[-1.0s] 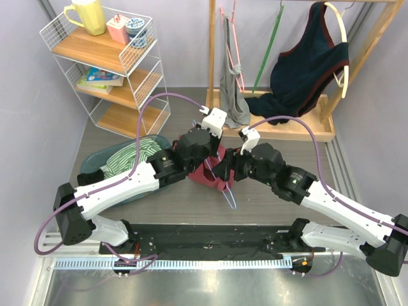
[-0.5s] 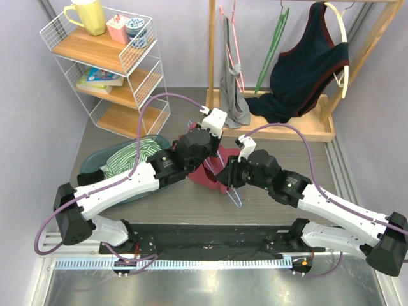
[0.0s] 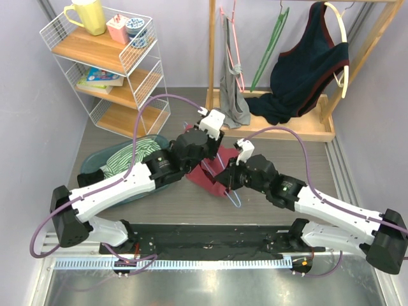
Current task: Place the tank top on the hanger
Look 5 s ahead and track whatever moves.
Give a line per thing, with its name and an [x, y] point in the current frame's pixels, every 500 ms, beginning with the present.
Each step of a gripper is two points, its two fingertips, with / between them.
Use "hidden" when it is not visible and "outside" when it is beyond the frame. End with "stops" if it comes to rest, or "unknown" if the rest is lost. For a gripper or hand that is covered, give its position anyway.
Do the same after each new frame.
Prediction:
red tank top: [210, 166] [218, 164] [226, 157] [247, 150] [262, 147] [266, 139] [271, 137] [279, 106] [286, 83] [281, 85] [281, 90]
light blue wire hanger: [217, 167] [236, 161] [254, 157] [278, 149] [288, 130] [287, 114] [293, 96] [305, 65] [311, 45] [308, 42] [303, 46]
robot's left gripper: [212, 135]/[221, 140] [198, 133]/[221, 147] [169, 124]/[195, 133] [165, 127]/[190, 131] stops
robot's right gripper: [216, 177]/[218, 176] [233, 170]/[234, 169] [252, 167]/[254, 167] [275, 158]/[277, 159] [285, 142]/[287, 142] [283, 124]/[286, 124] [292, 109]/[294, 110] [303, 79]/[306, 80] [311, 55]/[313, 56] [305, 54]/[307, 55] [301, 58]/[303, 58]

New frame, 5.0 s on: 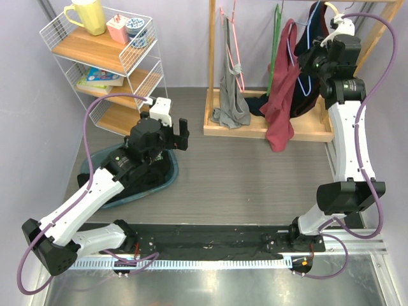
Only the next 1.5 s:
robot's right gripper: [301, 58]/[303, 59] [299, 62]/[301, 63] [299, 56]/[313, 60] [298, 64]/[324, 71]

